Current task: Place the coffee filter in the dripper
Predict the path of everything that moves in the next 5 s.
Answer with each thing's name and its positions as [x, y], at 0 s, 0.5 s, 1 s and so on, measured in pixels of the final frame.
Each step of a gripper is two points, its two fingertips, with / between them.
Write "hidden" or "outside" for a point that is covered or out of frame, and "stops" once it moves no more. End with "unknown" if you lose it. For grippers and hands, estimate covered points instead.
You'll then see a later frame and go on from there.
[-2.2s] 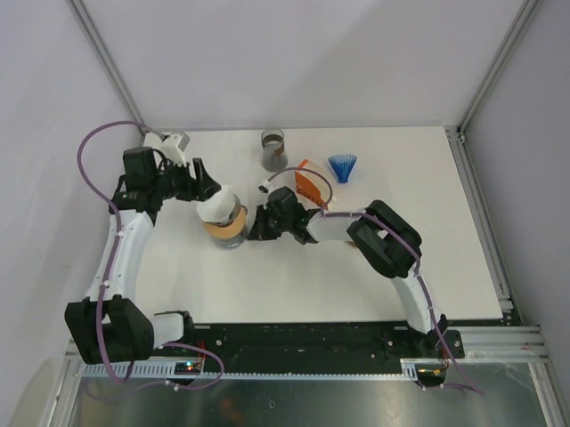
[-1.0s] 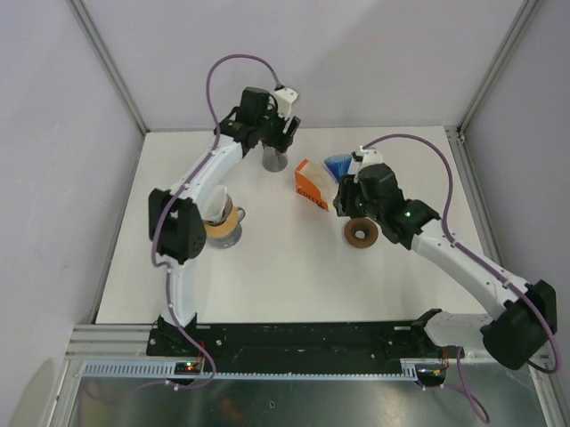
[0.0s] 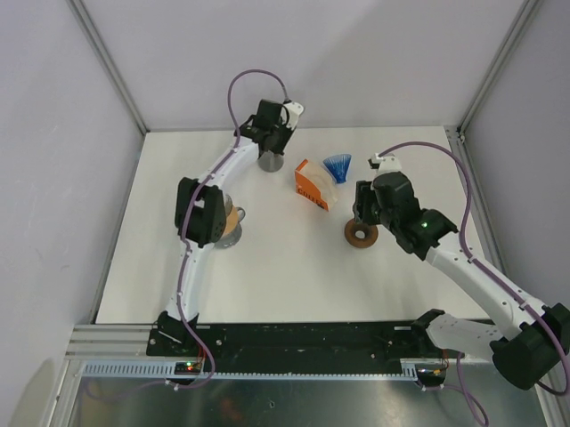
glass carafe: [271, 151] [277, 174] [290, 226] [297, 254] [301, 257] stops
brown wooden ring: [361, 233] [361, 233] [361, 233] [361, 233] [359, 234] [359, 225] [327, 214] [306, 232] [302, 240] stops
robot's left gripper: [283, 146]/[283, 146] [278, 156]/[278, 156] [300, 238]/[300, 238] [307, 258]/[307, 258] [311, 252]/[313, 267] [301, 206]/[310, 227] [256, 185]/[271, 200] [247, 188]/[263, 201] stops
robot's right gripper: [355, 207]/[370, 205] [368, 202]/[387, 202] [365, 215]/[387, 216] [364, 226]/[387, 228] [362, 234]/[379, 235] [366, 233]/[375, 234] [334, 204]/[343, 202] [311, 230]/[319, 225] [308, 236]/[316, 231] [305, 241]/[316, 232] [302, 240]/[318, 229]

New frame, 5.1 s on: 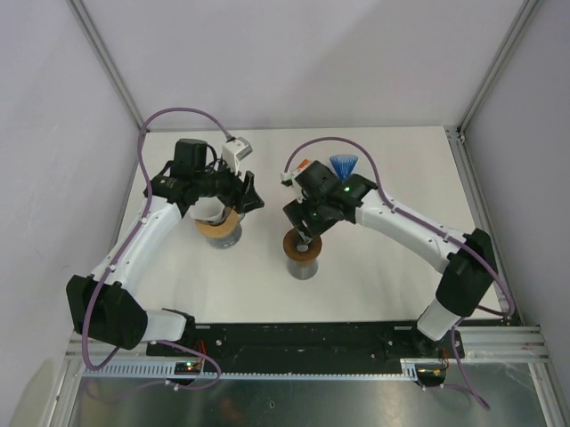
blue ribbed cone dripper: [342, 166] [342, 166] [342, 166] [341, 167] [339, 170] [337, 171] [334, 167] [328, 163] [325, 163] [338, 157] [325, 138]
robot's left gripper: [249, 191]/[263, 203] [245, 189]/[260, 201] [246, 190]/[260, 202] [246, 193]/[261, 204] [246, 193]/[261, 204] [245, 192]/[260, 204] [245, 192]/[260, 204] [244, 192]/[259, 203] [244, 192]/[259, 203] [244, 192]/[259, 203] [244, 154]/[262, 169]
robot's right gripper: [302, 238]/[319, 226] [357, 145]/[377, 148] [357, 139]/[373, 147] [349, 157]/[360, 165] [349, 173]/[349, 173] [360, 169]/[360, 169] [348, 165]/[361, 170] [330, 152]/[347, 149] [322, 158]/[323, 158] [345, 145]/[345, 145] [313, 159]/[313, 159]

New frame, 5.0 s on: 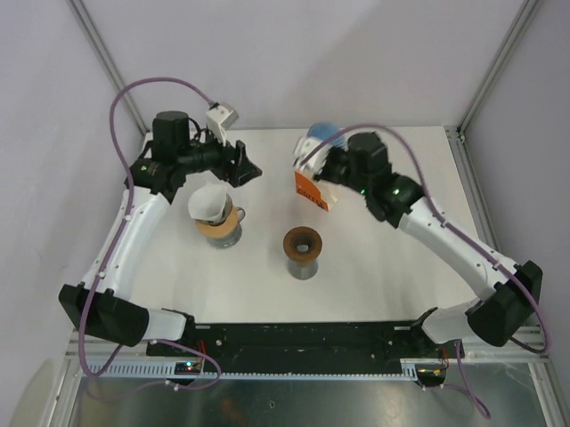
blue ribbed cone dripper: [326, 137] [291, 174] [288, 178] [283, 189] [286, 194] [300, 201] [302, 217] [300, 227] [301, 231] stops
robot's left gripper: [244, 156]/[261, 171] [263, 149]/[285, 170] [283, 168]/[283, 168] [281, 182]/[281, 182] [283, 187]/[283, 187] [283, 191]/[291, 196] [282, 197]/[291, 202] [286, 213]/[289, 215] [287, 223]/[289, 225] stops
robot's right gripper: [316, 155]/[316, 155] [287, 191]/[287, 191] [282, 195]/[282, 195] [277, 205]/[293, 177] [294, 191]/[310, 183] [312, 188]/[312, 188] [310, 210]/[310, 210] [309, 218]/[309, 218] [310, 223]/[310, 223] stops

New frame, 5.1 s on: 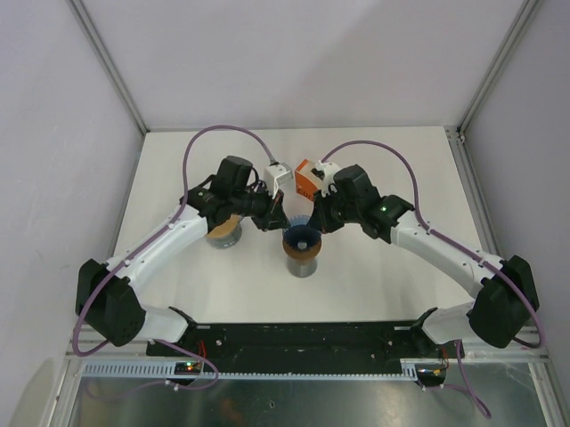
white paper coffee filter: [319, 181] [319, 181] [319, 181] [319, 181] [319, 181] [319, 181] [319, 181] [319, 181] [320, 179] [318, 169] [300, 175]
robot's left gripper: [290, 226]/[291, 226] [289, 222]/[289, 222] [287, 223]/[287, 223] [284, 216]/[290, 223] [267, 189]/[281, 201] [252, 181]/[267, 191] [252, 181]/[266, 191] [251, 180]/[265, 190] [251, 180]/[265, 190] [251, 180]/[266, 191] [252, 154]/[266, 175]
robot's right gripper: [310, 225]/[310, 225] [308, 222]/[308, 222] [300, 226]/[307, 222] [297, 221]/[306, 217] [314, 185]/[327, 179] [328, 185]/[341, 180] [322, 182]/[329, 179] [319, 181]/[325, 178] [323, 182]/[323, 182] [339, 150]/[339, 150] [307, 173]/[307, 173]

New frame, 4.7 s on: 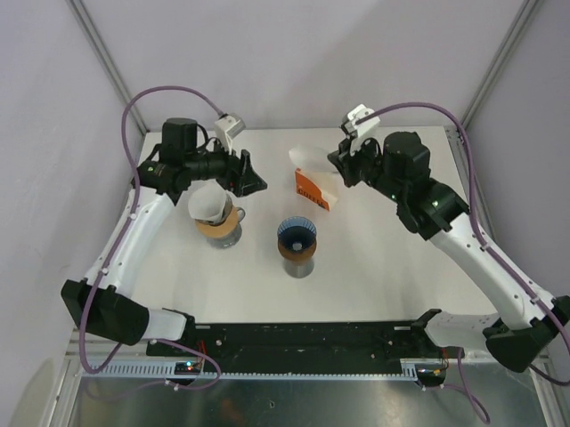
white paper coffee filter: [313, 160] [287, 190] [281, 191] [279, 193] [279, 195] [281, 200] [284, 208] [287, 213] [287, 216] [289, 221] [290, 227]
robot's left gripper: [251, 171]/[266, 184] [267, 164]/[277, 190] [271, 179]/[272, 182] [273, 187]/[273, 187] [277, 191]/[277, 191] [276, 188]/[276, 188] [277, 191]/[277, 191] [279, 202]/[283, 209] [278, 198]/[285, 213] [276, 203]/[285, 219] [275, 202]/[284, 218]
robot's right gripper: [329, 155]/[329, 155] [294, 183]/[294, 183] [287, 190]/[287, 190] [285, 214]/[292, 185] [286, 219]/[288, 202] [283, 221]/[283, 221] [283, 224]/[283, 224] [287, 237]/[287, 237] [290, 238]/[290, 238] [289, 242]/[289, 241] [288, 253]/[288, 239]

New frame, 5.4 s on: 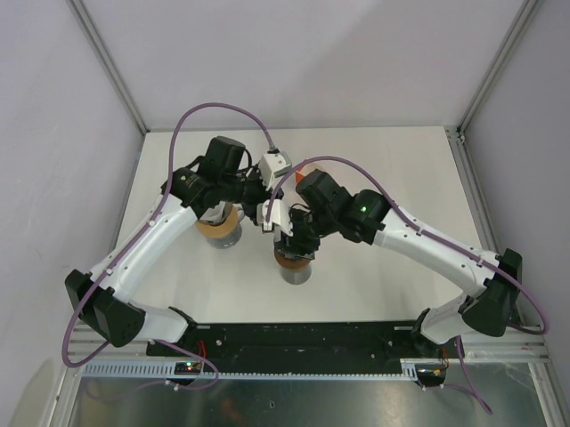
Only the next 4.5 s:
robot's left gripper: [275, 202]/[284, 218] [270, 197]/[280, 215] [245, 182]/[262, 202] [235, 181]/[253, 200] [235, 182]/[253, 200] [225, 181]/[245, 195] [217, 180]/[234, 187] [252, 203]/[261, 221] [259, 203]/[262, 231] [247, 193]/[252, 221]
robot's right gripper: [286, 255]/[286, 235] [279, 253]/[279, 227] [284, 215]/[284, 214] [284, 231]/[284, 231] [288, 244]/[288, 244] [290, 248]/[290, 248] [290, 247]/[290, 247] [291, 244]/[291, 244] [299, 246]/[299, 246] [291, 242]/[291, 242]

